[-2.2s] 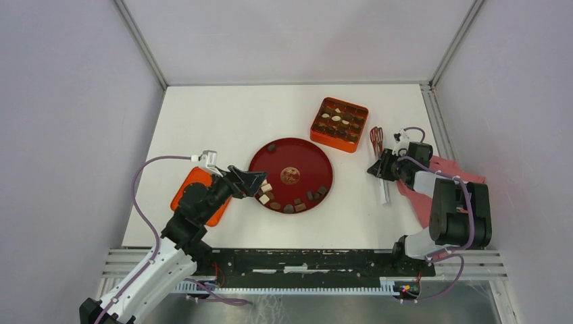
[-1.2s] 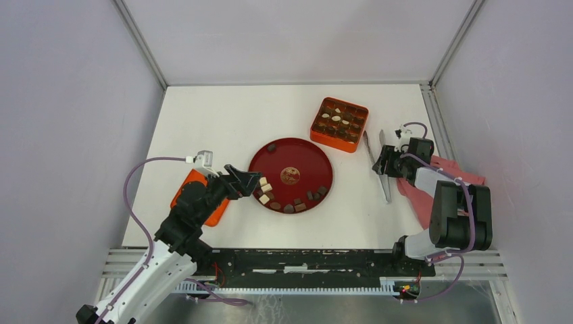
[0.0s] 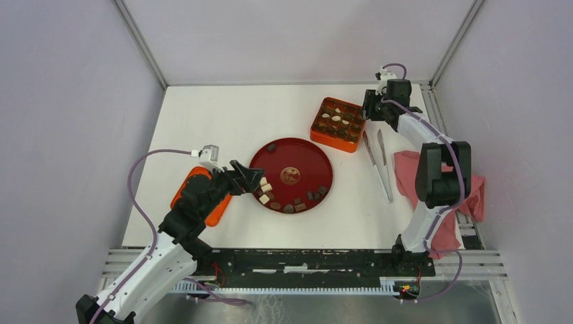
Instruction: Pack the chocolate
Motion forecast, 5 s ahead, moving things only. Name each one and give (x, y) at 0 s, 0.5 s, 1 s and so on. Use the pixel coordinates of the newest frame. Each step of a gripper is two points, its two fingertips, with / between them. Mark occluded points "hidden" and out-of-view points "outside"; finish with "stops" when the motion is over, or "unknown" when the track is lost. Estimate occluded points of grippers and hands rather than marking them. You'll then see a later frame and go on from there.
orange box of chocolates: (339, 124) (339, 124) (343, 129) (346, 128) (349, 152) (353, 185) (356, 195) (361, 205) (353, 198) (346, 194) (344, 193)
round red plate with chocolates: (290, 175) (290, 175) (289, 177) (289, 177) (289, 177) (289, 177) (289, 177) (289, 177) (285, 175) (278, 170) (277, 169)
robot's left gripper: (245, 171)/(263, 169) (245, 172)/(263, 170) (245, 173)/(263, 171) (241, 171)/(259, 169) (236, 171)/(254, 170) (235, 171)/(254, 171) (237, 172)/(256, 172) (237, 173)/(257, 172) (227, 170)/(249, 162) (212, 175)/(229, 162) (210, 176)/(222, 162)
robot's right gripper: (362, 113)/(373, 113) (363, 123)/(368, 124) (367, 123)/(367, 123) (372, 114)/(372, 114) (368, 129)/(368, 129) (362, 156)/(362, 156) (366, 168)/(366, 168) (372, 182)/(372, 182) (359, 170)/(359, 170) (350, 168)/(352, 165) (349, 156)/(356, 145)

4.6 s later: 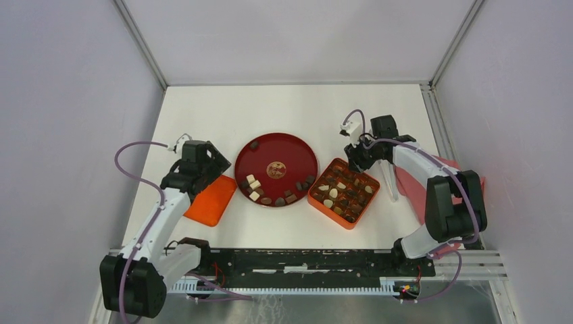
orange square lid: (203, 198) (203, 198) (203, 198) (203, 197) (199, 193) (190, 189) (197, 186) (202, 173) (214, 165) (233, 158) (260, 154)
robot's left gripper: (211, 177)/(227, 162) (211, 174)/(221, 163) (215, 176)/(221, 169) (216, 175)/(221, 170) (219, 173)/(219, 173) (201, 163)/(201, 163) (208, 163)/(208, 163) (208, 153)/(208, 153) (210, 142)/(210, 142) (232, 140)/(232, 140) (238, 142)/(242, 118)
robot's right gripper: (349, 168)/(354, 162) (345, 151)/(352, 138) (337, 166)/(342, 153) (336, 168)/(341, 154) (336, 169)/(340, 154) (334, 173)/(337, 158) (309, 175)/(309, 154) (261, 187)/(263, 165) (239, 173)/(248, 154) (237, 154)/(240, 152) (259, 150)/(260, 149)

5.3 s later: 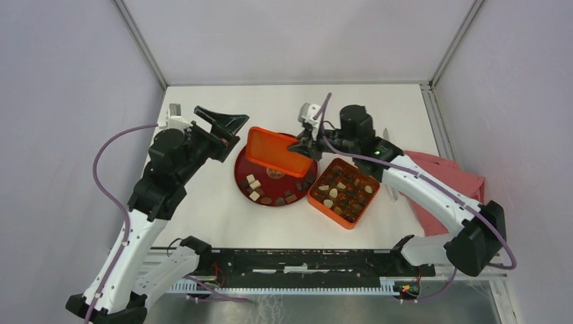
orange square lid: (279, 152) (313, 143) (327, 143) (329, 148) (328, 139) (314, 135) (302, 136) (309, 137) (327, 136) (342, 137) (352, 145)
robot's left gripper: (239, 136)/(247, 117) (264, 150)/(267, 139) (302, 143)/(306, 122) (308, 150)/(315, 129) (312, 137)/(312, 135) (294, 133)/(294, 132) (281, 147)/(282, 147) (279, 133)/(280, 133) (302, 132)/(302, 132) (314, 134)/(313, 134) (285, 143)/(298, 143)
robot's right gripper: (287, 146)/(288, 144) (335, 140)/(336, 138) (340, 146)/(341, 144) (337, 149)/(338, 147) (334, 154)/(336, 147) (332, 172)/(335, 141) (333, 161)/(340, 137) (345, 165)/(350, 157) (342, 161)/(344, 153) (345, 153)/(345, 153) (356, 161)/(357, 161)

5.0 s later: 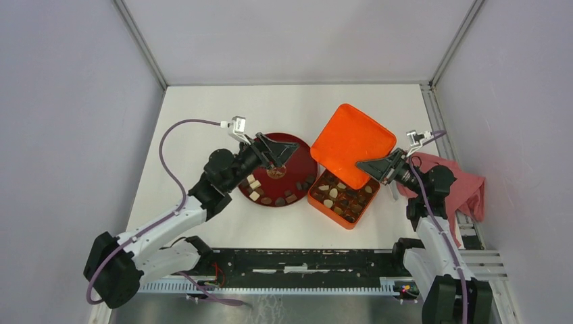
orange square lid: (353, 146) (346, 172) (339, 184) (341, 183) (342, 182) (343, 183) stops
robot's left gripper: (284, 144)/(298, 144) (288, 168)/(301, 169) (298, 169)/(308, 170) (300, 171)/(310, 172) (305, 175)/(314, 176) (308, 177)/(318, 178) (314, 179)/(324, 180) (316, 176)/(326, 178) stops
robot's right gripper: (357, 162)/(357, 162) (352, 184)/(353, 184) (346, 195)/(346, 195) (347, 193)/(348, 194) (348, 191)/(348, 191) (349, 193)/(349, 193) (350, 194)/(351, 195) (351, 193)/(353, 195) (352, 194)/(357, 196) (356, 194)/(363, 196) (362, 195)/(370, 196)

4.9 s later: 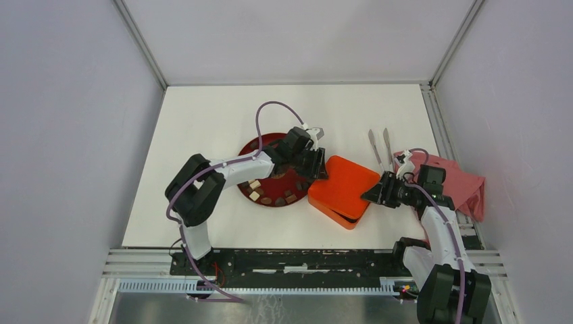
robot's left gripper: (318, 176)/(328, 178) (319, 176)/(329, 178) (319, 176)/(330, 178) (321, 168)/(334, 171) (316, 163)/(332, 166) (307, 151)/(326, 154) (284, 140)/(307, 145) (294, 162)/(312, 169) (306, 165)/(319, 168) (311, 171)/(322, 173) (316, 179)/(326, 181)
robot's right gripper: (361, 195)/(368, 197) (373, 186)/(383, 187) (374, 170)/(382, 162) (373, 179)/(378, 163) (372, 184)/(375, 165) (372, 185)/(375, 165) (376, 183)/(378, 162) (382, 188)/(385, 170) (385, 198)/(387, 191) (379, 199)/(380, 196) (373, 197)/(374, 195)

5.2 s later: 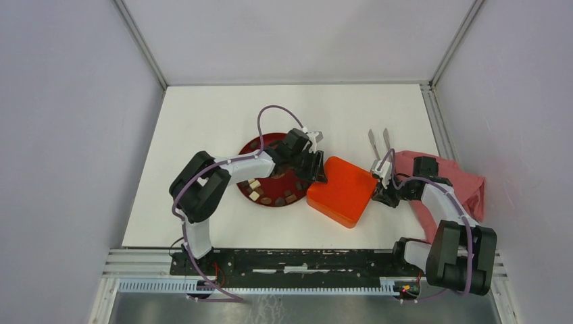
robot's left gripper: (318, 180)/(327, 182) (319, 179)/(328, 181) (320, 178)/(329, 180) (314, 158)/(329, 161) (302, 186)/(317, 184) (309, 199)/(326, 193) (313, 197)/(330, 191) (316, 180)/(332, 175) (314, 174)/(334, 172) (305, 163)/(324, 169) (314, 153)/(326, 159)
robot's right gripper: (371, 197)/(372, 196) (376, 197)/(378, 194) (385, 200)/(389, 179) (369, 179)/(377, 160) (361, 175)/(368, 162) (361, 181)/(366, 172) (366, 183)/(371, 177) (368, 187)/(375, 178) (378, 176)/(388, 163) (376, 192)/(377, 166) (368, 206)/(362, 181)

